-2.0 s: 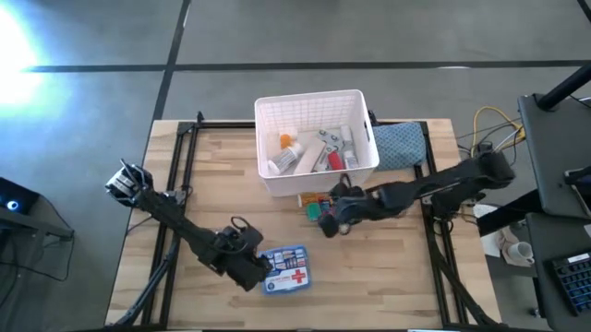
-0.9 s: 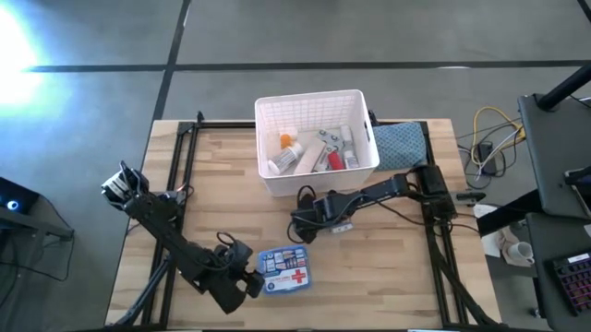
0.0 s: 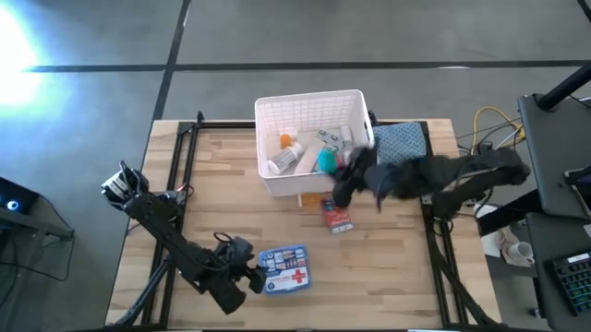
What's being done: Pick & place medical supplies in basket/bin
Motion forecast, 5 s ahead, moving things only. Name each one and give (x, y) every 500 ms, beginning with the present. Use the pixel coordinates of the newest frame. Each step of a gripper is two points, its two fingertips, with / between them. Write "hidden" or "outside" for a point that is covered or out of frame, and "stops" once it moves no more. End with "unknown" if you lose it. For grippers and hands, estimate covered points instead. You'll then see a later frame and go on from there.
green pill bottle: (327, 160) (326, 137) (328, 134) (331, 131) (333, 128) stops
robot's left gripper: (255, 256)/(269, 267) (264, 248)/(277, 257) (283, 231)/(293, 249) (302, 202)/(309, 220) (306, 205)/(311, 222) (310, 195)/(315, 212) (307, 198)/(313, 214) (311, 212)/(317, 228) (310, 201)/(315, 217) (313, 207)/(318, 224) (313, 210)/(318, 227)
robot's right gripper: (325, 171)/(327, 169) (331, 137)/(339, 132) (340, 164)/(349, 148) (358, 172)/(369, 156) (361, 163)/(373, 148) stops

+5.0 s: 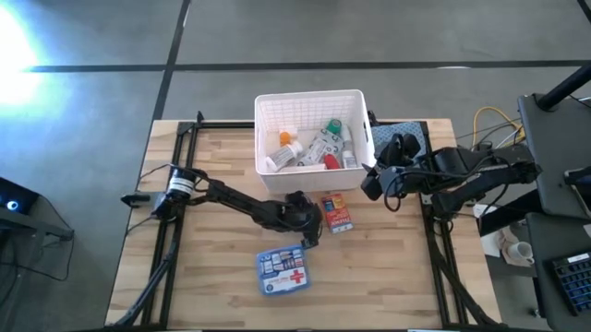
orange pill bottle with white cap: hidden hidden hidden (305, 204) (303, 161) (303, 126) (309, 132) stops
robot's left gripper: (313, 210)/(318, 227) (313, 212)/(318, 227) (314, 214)/(317, 224) (309, 207)/(314, 218) (302, 140)/(311, 150) (300, 124)/(311, 129) (313, 166)/(319, 178) (291, 204)/(302, 216) (305, 212)/(317, 222) (324, 217)/(334, 229) (332, 216)/(341, 230)
robot's right gripper: (363, 165)/(375, 152) (363, 165)/(375, 152) (363, 165)/(374, 153) (362, 165)/(373, 152) (361, 165)/(372, 153) (359, 189)/(368, 177) (362, 214)/(370, 204) (347, 223)/(357, 219) (345, 216)/(355, 214) (342, 219)/(352, 217) (340, 215)/(348, 214)

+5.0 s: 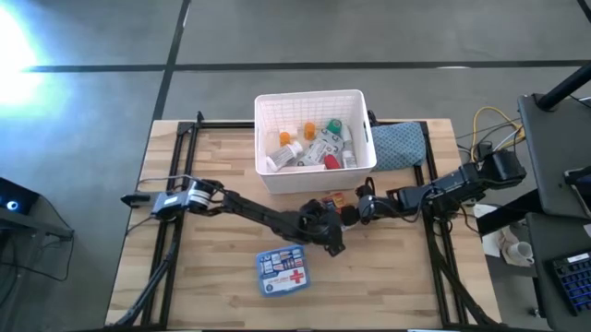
red bandage box: (338, 212) (337, 214) (329, 217) (327, 207) (337, 183) (347, 160) (348, 155) stops
robot's left gripper: (332, 216)/(341, 230) (329, 217)/(338, 231) (301, 228)/(312, 241) (284, 215)/(299, 226) (261, 224)/(276, 236) (226, 246)/(241, 257) (236, 278)/(250, 284) (252, 276)/(263, 279) (254, 274)/(265, 278) (261, 270)/(272, 274) (261, 272)/(272, 275)
robot's right gripper: (340, 215)/(348, 214) (343, 215)/(344, 215) (336, 223)/(336, 223) (334, 199)/(334, 199) (357, 127)/(357, 127) (339, 134)/(347, 131) (319, 188)/(327, 175) (323, 238)/(333, 229) (303, 259)/(313, 253) (298, 268)/(308, 262) (295, 265)/(303, 258)

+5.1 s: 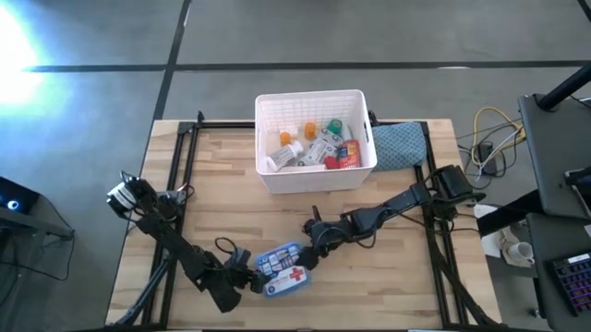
blue first aid kit: (283, 269) (282, 272) (281, 271) (284, 265) (285, 265) (285, 265) (285, 265) (289, 260) (292, 258) (292, 248) (291, 217)
robot's left gripper: (260, 270)/(271, 274) (260, 263)/(271, 266) (259, 261)/(269, 264) (258, 262)/(269, 265) (258, 263)/(269, 267) (262, 263)/(273, 266) (262, 262)/(273, 264) (264, 260)/(275, 263) (271, 260)/(280, 264) (270, 270)/(279, 276) (270, 266)/(277, 278)
robot's right gripper: (295, 265)/(303, 257) (298, 274)/(306, 266) (295, 274)/(303, 263) (308, 262)/(318, 249) (306, 253)/(317, 248) (296, 260)/(307, 254) (292, 262)/(302, 254) (287, 265)/(295, 256) (290, 266)/(298, 257) (292, 263)/(295, 258) (291, 230)/(293, 225)

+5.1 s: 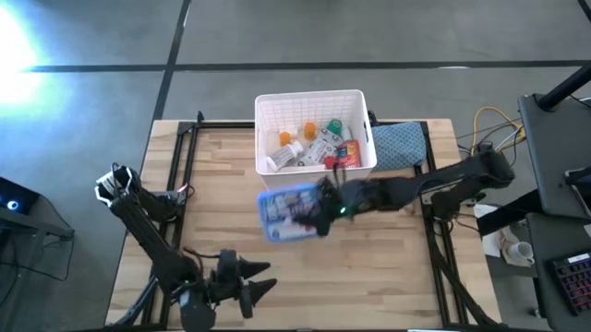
blue first aid kit: (291, 213) (320, 135) (318, 130) (312, 136) stops
robot's left gripper: (271, 265)/(278, 278) (277, 252)/(285, 270) (296, 247)/(304, 264) (303, 241)/(311, 259) (312, 207)/(317, 226) (302, 206)/(303, 224) (261, 195)/(254, 210) (236, 195)/(227, 209) (232, 190)/(225, 202) (232, 201)/(222, 216) (235, 204)/(227, 219)
robot's right gripper: (292, 220)/(295, 215) (318, 140)/(323, 140) (318, 129)/(325, 129) (351, 118)/(359, 113) (383, 143)/(386, 138) (388, 177)/(384, 165) (386, 203)/(378, 189) (396, 209)/(388, 194) (406, 200)/(398, 184) (400, 206)/(390, 191) (386, 214)/(379, 198)

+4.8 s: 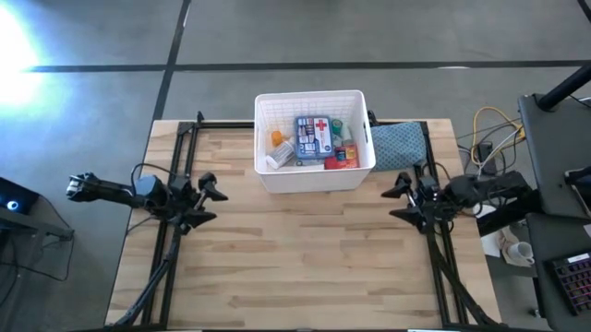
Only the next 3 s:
robot's left gripper: (233, 203)/(225, 218) (239, 207)/(232, 222) (244, 211)/(238, 226) (247, 214)/(242, 229) (248, 217)/(244, 231) stops
robot's right gripper: (389, 212)/(381, 196) (383, 216)/(377, 201) (383, 217)/(376, 202) (380, 213)/(376, 196) stops

